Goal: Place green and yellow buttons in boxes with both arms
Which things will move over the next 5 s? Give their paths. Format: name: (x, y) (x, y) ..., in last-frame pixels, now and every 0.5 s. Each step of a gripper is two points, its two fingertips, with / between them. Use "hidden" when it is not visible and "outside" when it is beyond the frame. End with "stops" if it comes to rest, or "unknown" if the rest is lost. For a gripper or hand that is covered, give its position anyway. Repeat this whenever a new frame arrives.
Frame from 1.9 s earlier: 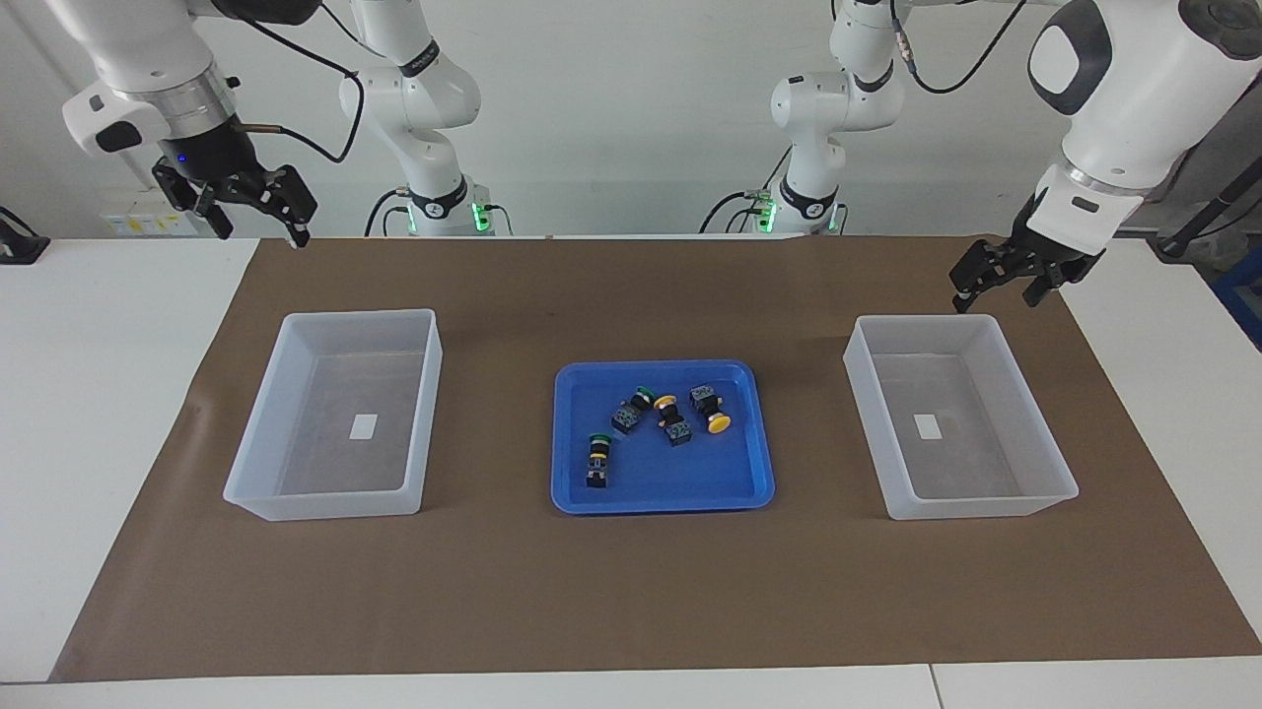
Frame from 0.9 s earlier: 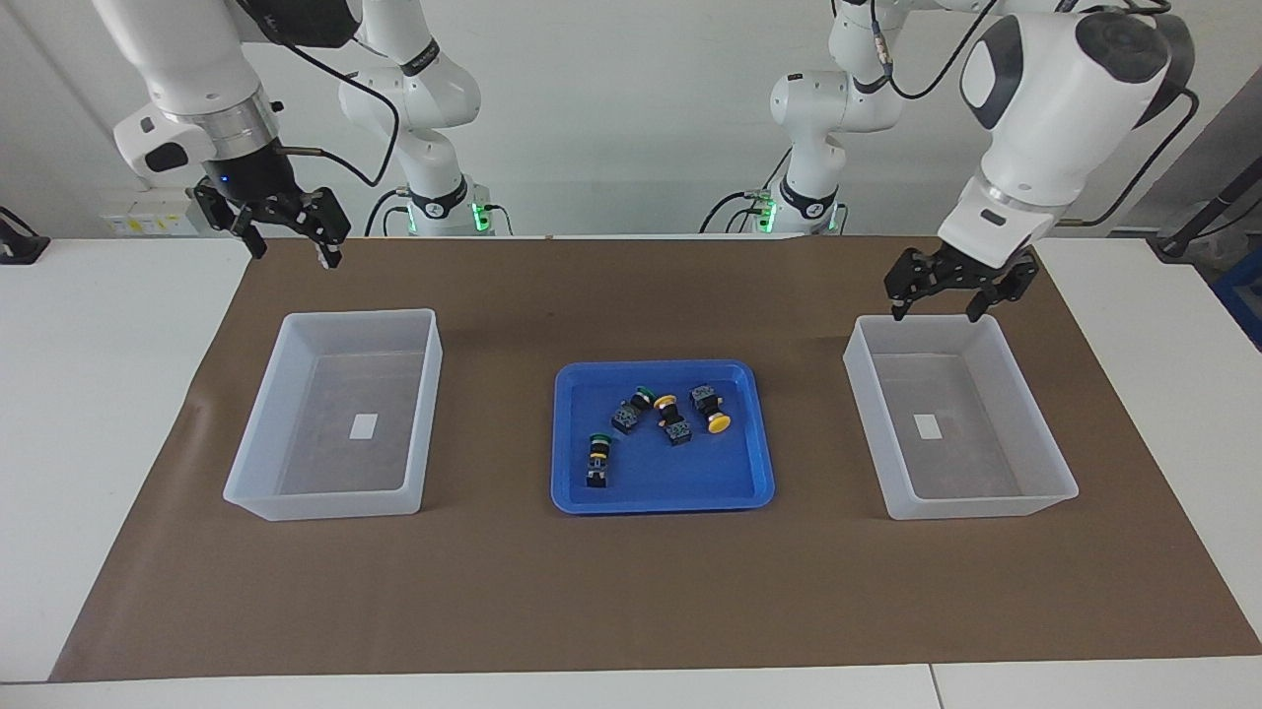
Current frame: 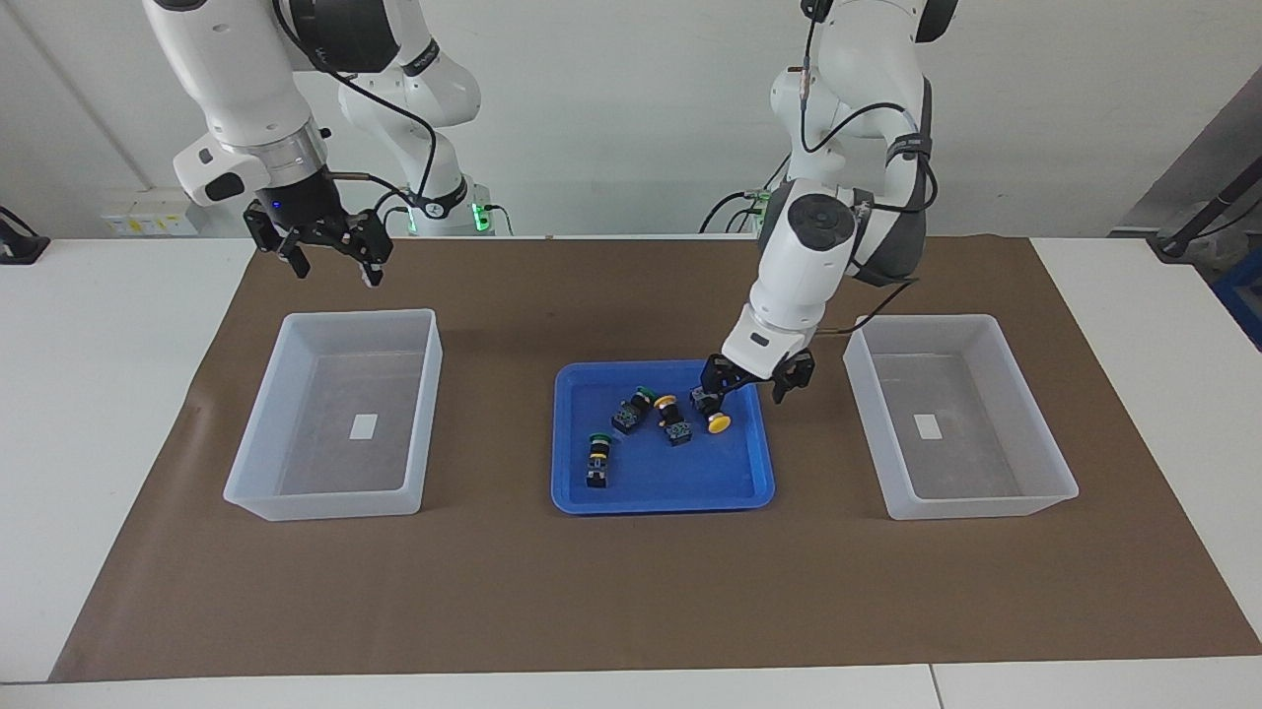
yellow button: (710, 410) (710, 410) (710, 410) (714, 410) (717, 411) (798, 409) (920, 407) (992, 417) (950, 431) (925, 438) (923, 439)
green button: (597, 461) (597, 461) (597, 461) (597, 461) (597, 461) (597, 461) (597, 461) (601, 461) (601, 456) (555, 417) (419, 359)
robot's left gripper: (720, 405)/(774, 400) (698, 407)/(748, 405) (693, 412)/(740, 410) (698, 417)/(726, 415) (701, 418)/(724, 417) (740, 421)/(764, 417) (909, 410)/(935, 408) (980, 414)/(1006, 414) (929, 430)/(953, 430) (905, 441)/(928, 441) (905, 443)/(928, 443)
robot's right gripper: (306, 273)/(374, 280) (348, 329)/(413, 333) (402, 370)/(465, 372) (449, 395)/(509, 397) (508, 423)/(566, 427) (563, 466)/(611, 469) (581, 466)/(625, 468) (587, 465)/(626, 467) (597, 467)/(615, 468) (558, 416)/(579, 418) (429, 362)/(450, 366)

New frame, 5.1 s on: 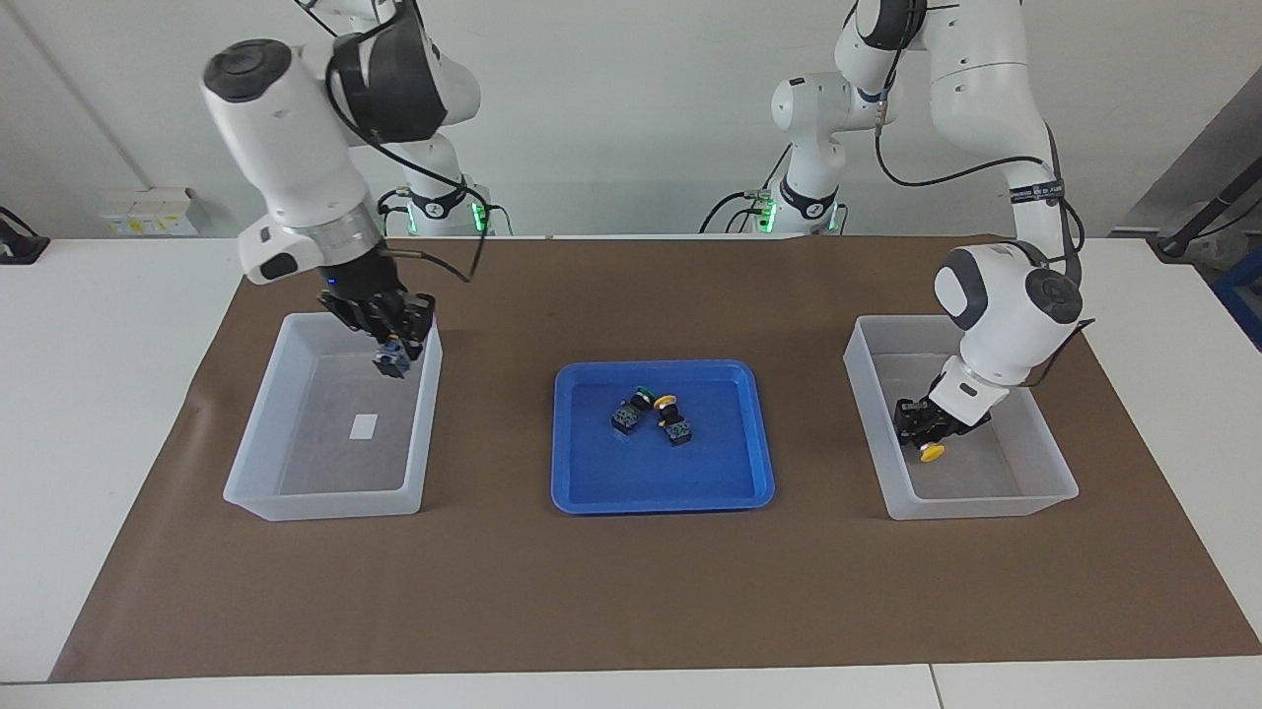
yellow button: (672, 420) (672, 420) (672, 420) (672, 420) (672, 420) (672, 420) (672, 420) (672, 420) (672, 420) (680, 418) (706, 426)
green button: (394, 351) (320, 365) (342, 399) (353, 412) stops
robot's left gripper: (905, 443)/(930, 443) (907, 440)/(951, 442) (944, 414)/(995, 418) (870, 403)/(922, 405) (786, 406)/(835, 401) (720, 414)/(765, 405) (677, 421)/(718, 411) (658, 415)/(698, 406) (653, 417)/(690, 409) (665, 418)/(681, 414) (677, 424)/(695, 419)
robot's right gripper: (398, 352)/(419, 356) (311, 365)/(331, 366) (338, 402)/(358, 401) (346, 417)/(365, 416) (319, 417)/(370, 414) (293, 375)/(354, 372) (273, 314)/(340, 316) (241, 237)/(315, 242) stops

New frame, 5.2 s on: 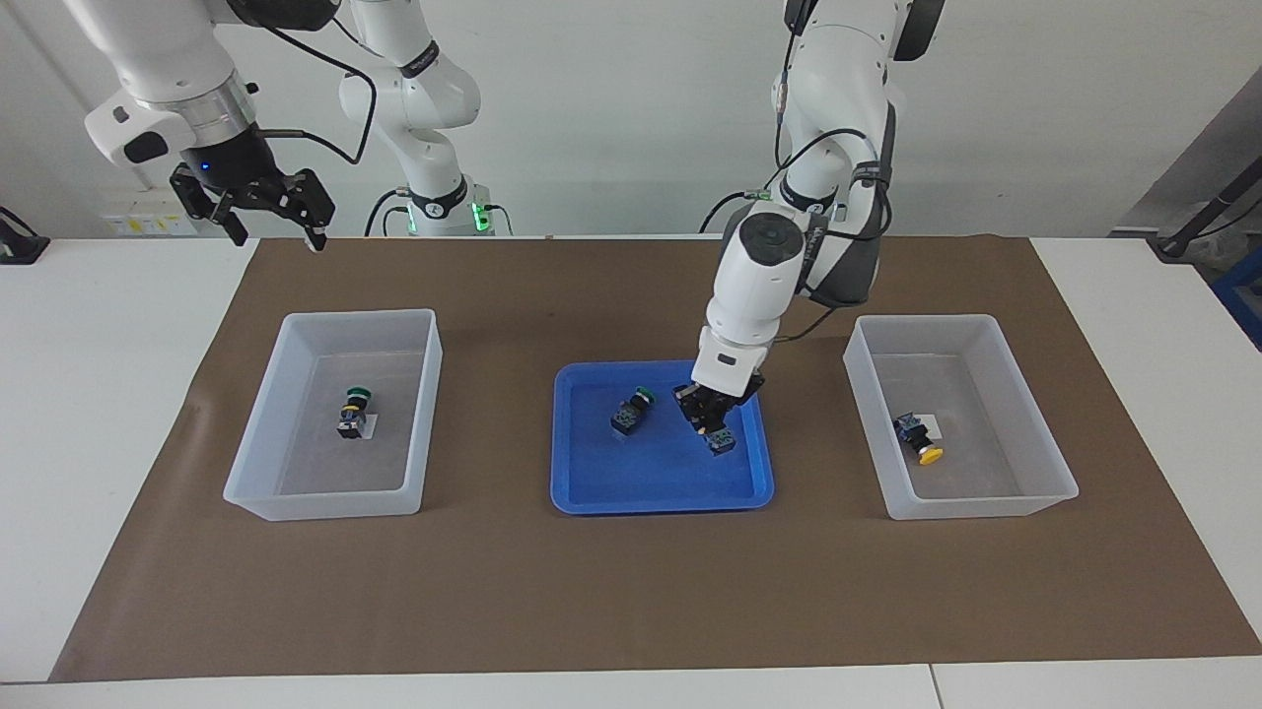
yellow button: (714, 429) (895, 432) (981, 432) (989, 439) (974, 449) stops
green button: (631, 410) (631, 410) (631, 410) (631, 410) (631, 410) (631, 410) (632, 410) (631, 410) (587, 397) (458, 389) (346, 400)
robot's left gripper: (698, 428)/(716, 423) (886, 426)/(905, 420) (998, 423)/(1018, 422) (961, 431)/(979, 430) (959, 447)/(977, 446) (957, 449)/(978, 447) (973, 440)/(1001, 439) (964, 397)/(993, 396) (974, 334)/(1007, 333) (959, 275)/(1009, 275) (917, 287)/(973, 287)
robot's right gripper: (244, 240)/(318, 244) (276, 250)/(351, 251) (446, 330)/(512, 333) (561, 375)/(617, 388) (611, 396)/(662, 410) (613, 409)/(662, 423) (614, 407)/(661, 420) (627, 414)/(648, 420) (584, 393)/(606, 401) (433, 386)/(457, 392) (326, 400)/(350, 401)

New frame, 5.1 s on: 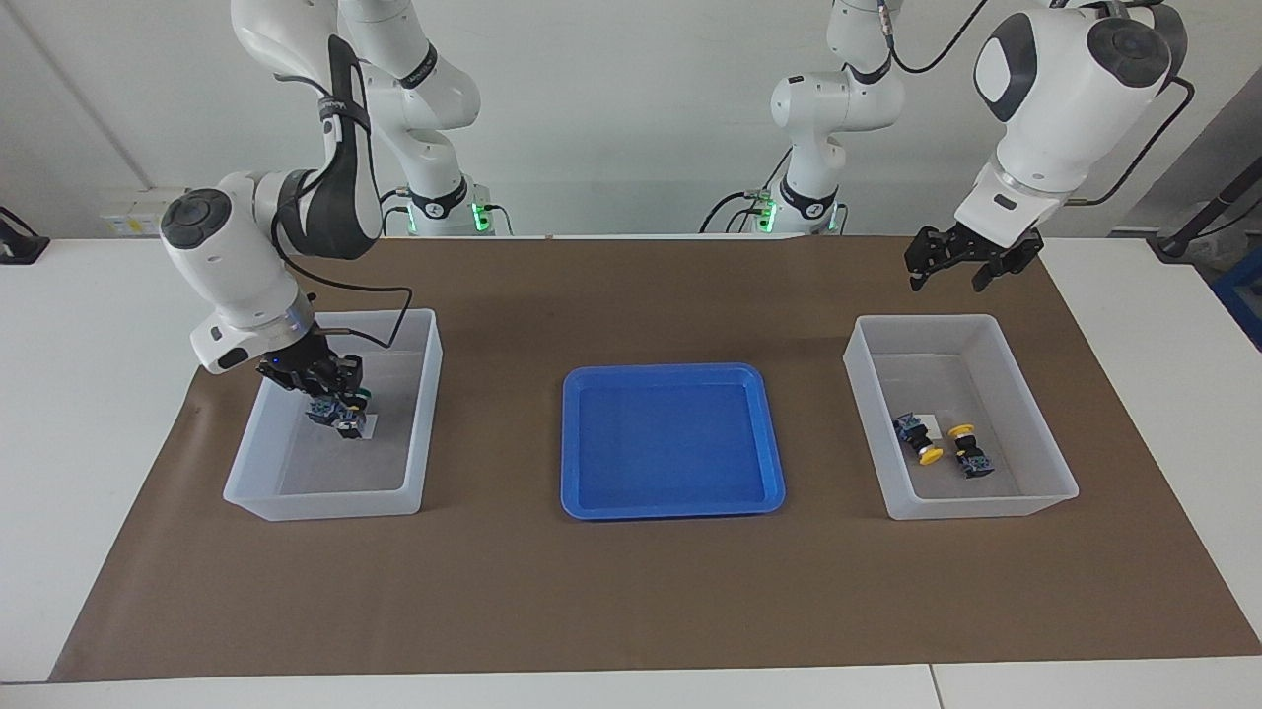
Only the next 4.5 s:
green button: (329, 402) (348, 410) (381, 419) stops
robot's left gripper: (919, 285)/(978, 285) (936, 274)/(1003, 273) stops
robot's right gripper: (325, 401)/(350, 402) (346, 409)/(371, 410) (306, 399)/(364, 401) (236, 343)/(303, 348) (193, 249)/(266, 257) (163, 199)/(236, 211) (192, 206)/(267, 215) (210, 215)/(286, 222) (221, 219)/(295, 225) (222, 218)/(296, 224)

